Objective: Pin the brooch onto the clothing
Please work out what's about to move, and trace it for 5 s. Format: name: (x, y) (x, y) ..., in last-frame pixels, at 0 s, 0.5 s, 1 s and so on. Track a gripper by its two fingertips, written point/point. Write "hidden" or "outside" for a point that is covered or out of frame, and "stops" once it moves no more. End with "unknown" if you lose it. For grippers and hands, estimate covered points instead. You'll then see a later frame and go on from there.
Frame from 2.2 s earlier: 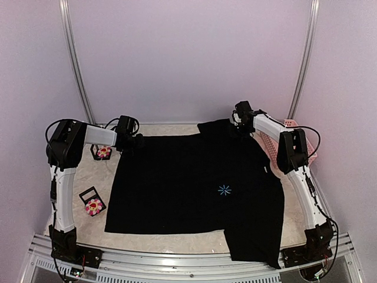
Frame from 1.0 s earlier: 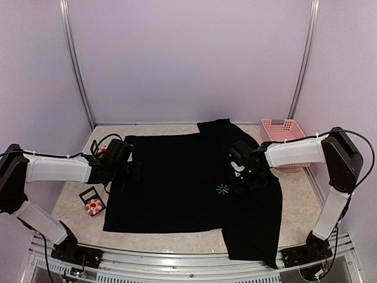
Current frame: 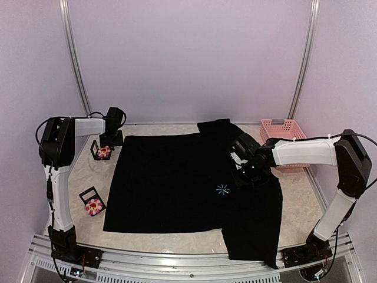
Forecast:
pink flower brooch: (104, 152) (104, 152) (109, 150) (118, 146) (134, 138) (175, 130) (199, 144) (201, 149) (200, 151) (206, 140) (206, 122)
robot's left gripper: (104, 144)/(117, 143) (104, 149)/(111, 148) (107, 149)/(107, 149) (106, 146)/(107, 146) (136, 127)/(137, 127) (185, 122)/(185, 122) (197, 133)/(197, 134) (200, 138)/(200, 138) (202, 139)/(202, 139) (189, 117)/(195, 140) (196, 122)/(199, 132)
robot's right gripper: (232, 185)/(239, 183) (232, 186)/(239, 184) (232, 186)/(238, 184) (231, 186)/(238, 184) (230, 177)/(237, 174) (220, 142)/(225, 134) (215, 149)/(214, 135) (214, 148)/(211, 137) (209, 147)/(209, 147) (215, 138)/(215, 138) (216, 122)/(216, 122)

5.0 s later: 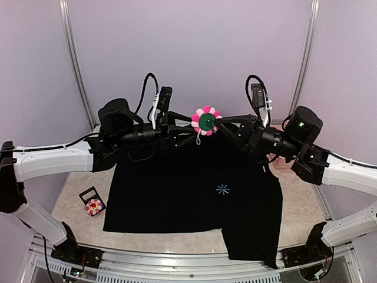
pink flower brooch: (206, 121) (205, 118) (203, 119) (204, 123) (207, 135) (208, 149) (209, 150) (210, 151) (211, 151) (211, 152) (212, 154)
robot's left gripper: (197, 122)/(200, 133) (202, 123)/(202, 135) (205, 128)/(205, 132) (206, 133)/(206, 133) (208, 150)/(208, 151) (205, 161)/(205, 162) (206, 162)/(206, 163) (207, 163)/(207, 164) (208, 163)/(207, 163) (209, 165)/(208, 166) (208, 166)/(208, 166)
robot's right gripper: (215, 122)/(215, 122) (213, 119)/(213, 119) (212, 120)/(212, 120) (210, 125)/(210, 121) (214, 155)/(212, 135) (218, 160)/(216, 143) (216, 167)/(214, 146) (214, 173)/(213, 151) (213, 170)/(214, 149) (213, 165)/(213, 145) (214, 171)/(212, 149)

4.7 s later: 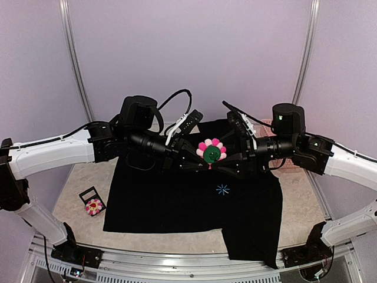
robot's right gripper: (212, 166)/(213, 146) (216, 169)/(213, 147) (212, 167)/(211, 156) (209, 164)/(208, 155) (208, 161)/(207, 155) (208, 161)/(207, 159) (207, 161)/(207, 158) (208, 161)/(208, 159) (209, 167)/(207, 155) (217, 170)/(215, 155) (215, 174)/(214, 163)

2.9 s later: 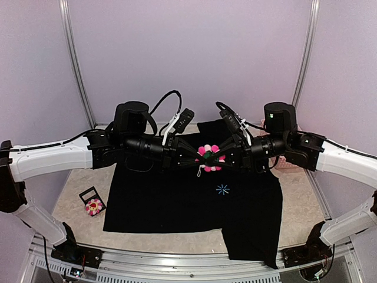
robot's left gripper: (205, 159)/(205, 160) (206, 160)/(206, 160) (210, 162)/(209, 163) (210, 165)/(210, 166) (209, 166)/(209, 166) (209, 166)/(209, 166) (209, 166)/(209, 166) (209, 166)/(209, 167) (209, 163)/(209, 163) (209, 162)/(209, 162) (209, 165)/(209, 166)
robot's right gripper: (207, 161)/(207, 158) (208, 161)/(207, 159) (208, 166)/(207, 156) (215, 169)/(213, 154) (217, 174)/(216, 161) (213, 171)/(212, 163) (213, 169)/(212, 163) (210, 169)/(210, 165) (212, 165)/(212, 161) (212, 163)/(212, 160) (211, 166)/(211, 162)

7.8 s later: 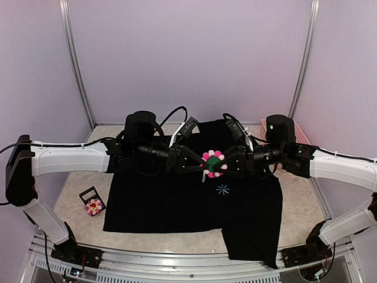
robot's right gripper: (214, 168)/(213, 163) (214, 167)/(213, 162) (213, 163)/(213, 159) (212, 164)/(212, 160) (212, 161)/(212, 159) (212, 157)/(212, 156) (212, 156)/(212, 155) (211, 157)/(212, 155) (211, 162)/(213, 158) (218, 161)/(219, 157) (220, 168)/(220, 164)

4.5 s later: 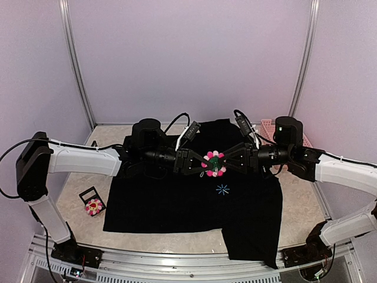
pink flower brooch: (214, 164) (215, 164) (215, 164) (214, 165) (214, 170) (214, 175) (209, 182) (205, 188) stops
robot's left gripper: (212, 166)/(212, 166) (212, 167)/(213, 167) (212, 167)/(213, 167) (212, 166)/(213, 167) (212, 166)/(212, 166) (212, 176)/(212, 176) (205, 184)/(205, 184) (204, 189)/(204, 188) stops
robot's right gripper: (219, 161)/(220, 157) (220, 169)/(220, 164) (217, 172)/(217, 168) (215, 172)/(215, 169) (215, 170)/(215, 167) (215, 170)/(216, 168) (220, 178)/(222, 176) (209, 196)/(212, 195) (205, 188)/(209, 187) (207, 191)/(210, 191) (209, 192)/(209, 192)

